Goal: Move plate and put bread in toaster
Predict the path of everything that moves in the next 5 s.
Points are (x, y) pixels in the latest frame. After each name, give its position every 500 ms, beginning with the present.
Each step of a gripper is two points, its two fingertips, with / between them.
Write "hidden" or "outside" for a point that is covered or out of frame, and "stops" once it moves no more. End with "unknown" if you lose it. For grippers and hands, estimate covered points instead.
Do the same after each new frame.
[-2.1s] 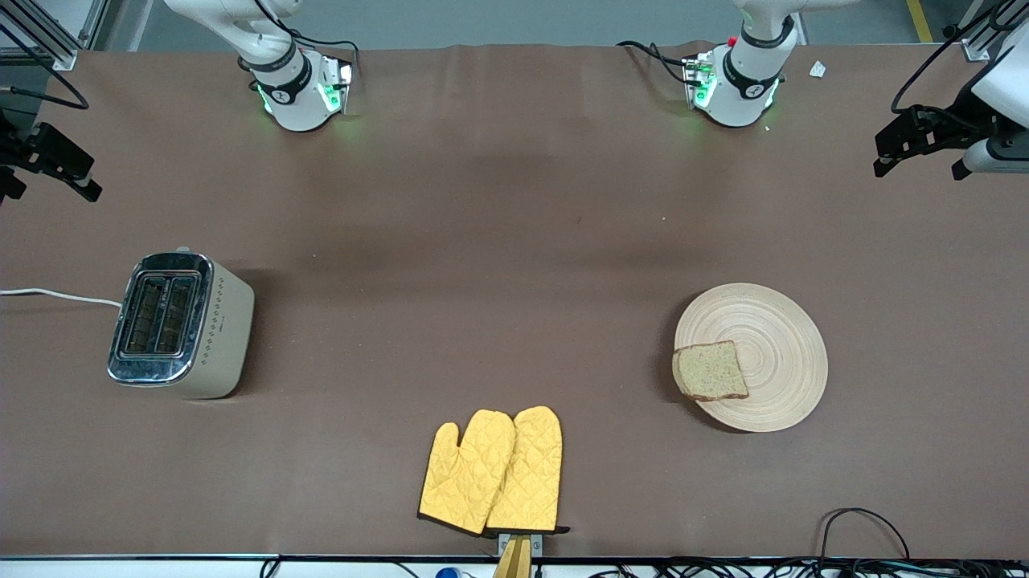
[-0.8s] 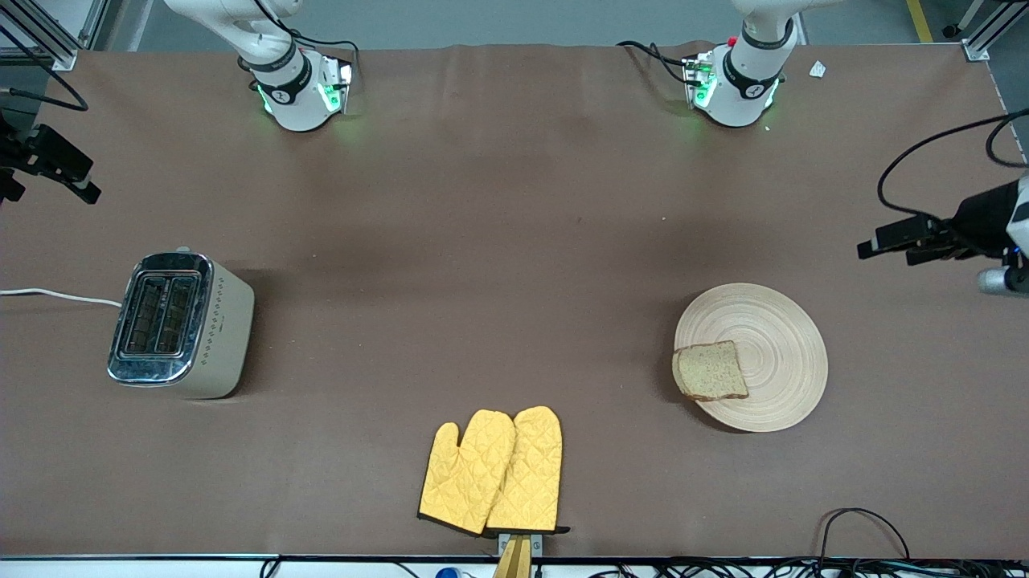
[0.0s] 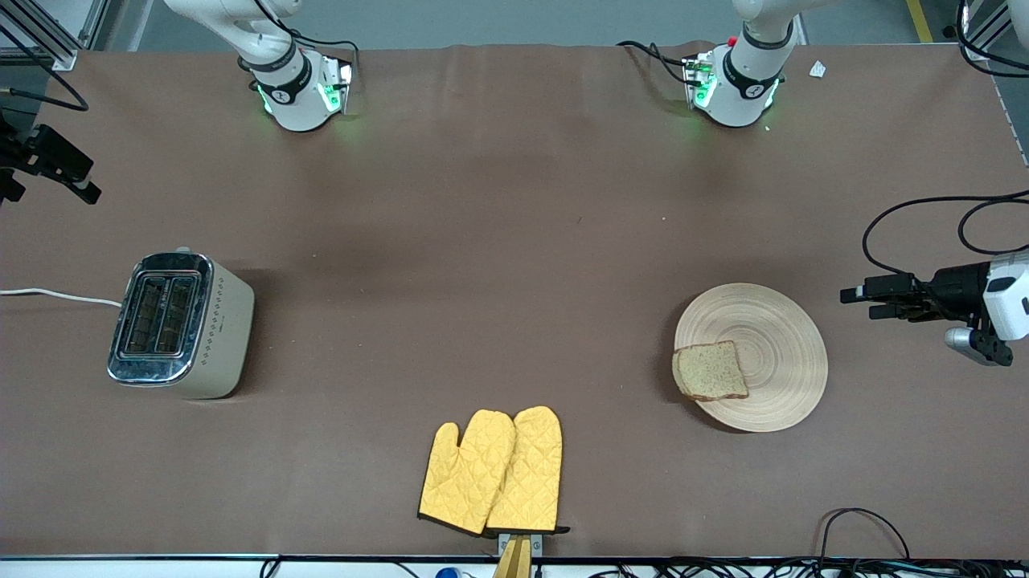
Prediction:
round wooden plate: (751, 356) (751, 356) (751, 356) (751, 357) (749, 358) (749, 358) (745, 358) (724, 356) (664, 333) (591, 301) (536, 287)
slice of bread: (711, 371) (711, 371) (711, 371) (710, 371) (709, 371) (707, 370) (697, 363) (672, 357) (611, 328) (541, 290) (491, 278)
robot's left gripper: (842, 297)/(869, 312) (820, 315)/(833, 330) (817, 323)/(827, 337) (827, 337)/(837, 348) (815, 346)/(821, 354) (809, 351)/(812, 355) (811, 356)/(812, 358) (794, 364)/(795, 365) (734, 349)/(735, 351) (654, 322)/(655, 324) (593, 308)/(594, 310)
robot's right gripper: (23, 196)/(94, 199) (21, 194)/(92, 198) (24, 196)/(95, 199) (26, 197)/(96, 200) (27, 200)/(97, 203) (33, 206)/(103, 208) (31, 211)/(103, 212) (38, 221)/(107, 223) (43, 224)/(112, 226) (84, 252)/(148, 252) (171, 281)/(222, 281)

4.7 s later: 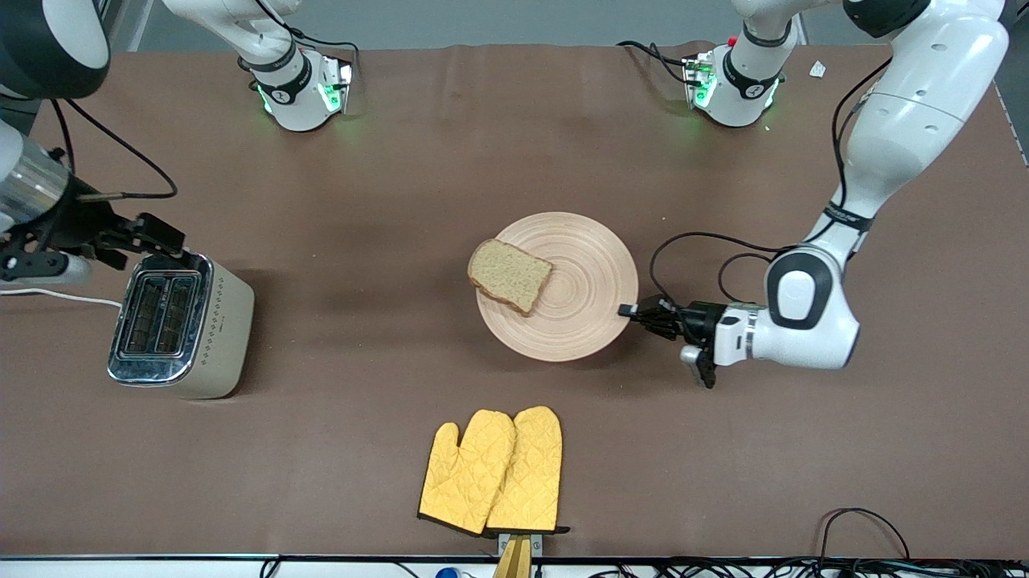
round wooden plate: (556, 286) (517, 289) (508, 295) stops
slice of bread: (510, 275) (472, 282) (463, 290) (466, 294) (466, 294) (466, 294) (466, 294) (466, 294) (469, 295) (474, 297) (455, 294)
robot's left gripper: (620, 310)/(621, 312) (573, 306)/(575, 308) (566, 311)/(567, 313) (572, 319)/(576, 323) (638, 354)/(651, 364) (709, 370)/(730, 380) (754, 348)/(792, 356) (772, 311)/(824, 318) (804, 264)/(870, 268) (860, 219)/(933, 216) (867, 205)/(941, 205)
robot's right gripper: (126, 264)/(185, 262) (223, 287)/(272, 290) (302, 299)/(348, 297) (365, 297)/(409, 296) (396, 281)/(438, 284) (417, 272)/(453, 276) (419, 278)/(448, 282) (424, 280)/(446, 283) (430, 282)/(443, 284) (441, 285)/(443, 285) (435, 276)/(437, 276)

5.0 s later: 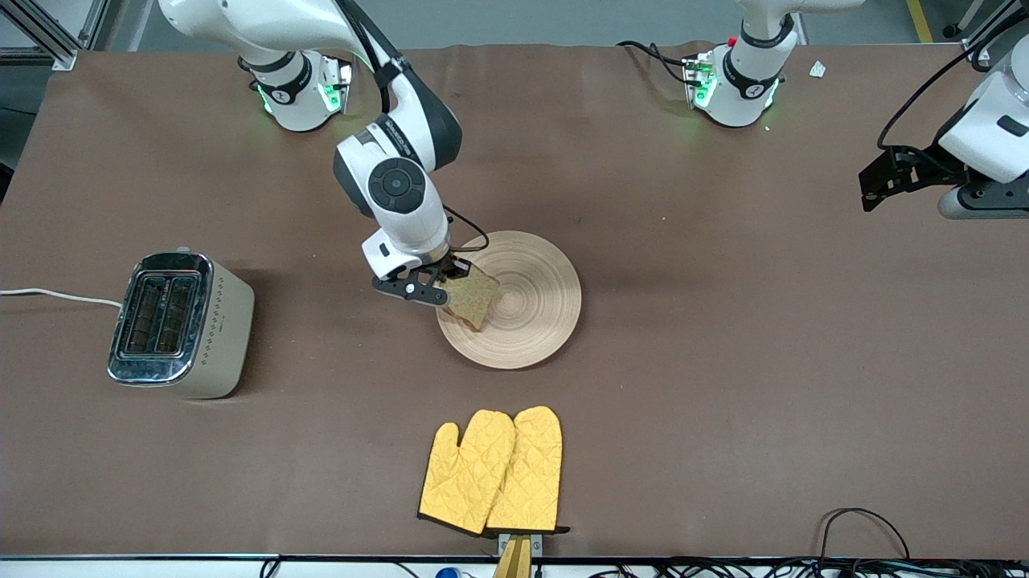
slice of bread: (466, 294) (345, 301) (223, 309) (145, 313) (136, 311) (129, 310) (133, 310) (142, 313) (152, 316) (159, 318) (163, 319)
robot's right gripper: (439, 277)/(441, 277) (310, 274)/(312, 275) (136, 269)/(139, 270) (107, 275)/(109, 275) (88, 287)/(91, 287) (97, 299)/(100, 299) (101, 302)/(104, 302) (112, 305)/(114, 305) (126, 308)/(128, 308) (134, 313)/(148, 313) (130, 308)/(193, 316)

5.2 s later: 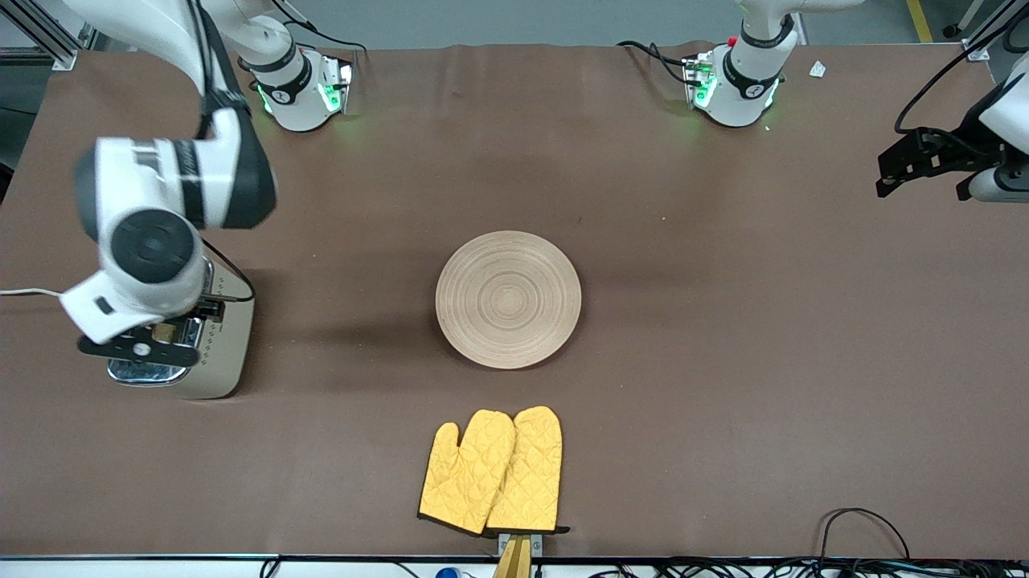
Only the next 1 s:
robot's left gripper: (880, 192)/(953, 195) (895, 191)/(968, 193) (900, 187)/(974, 189)
robot's right gripper: (127, 304)/(194, 316) (80, 263)/(146, 279) (60, 233)/(118, 248)

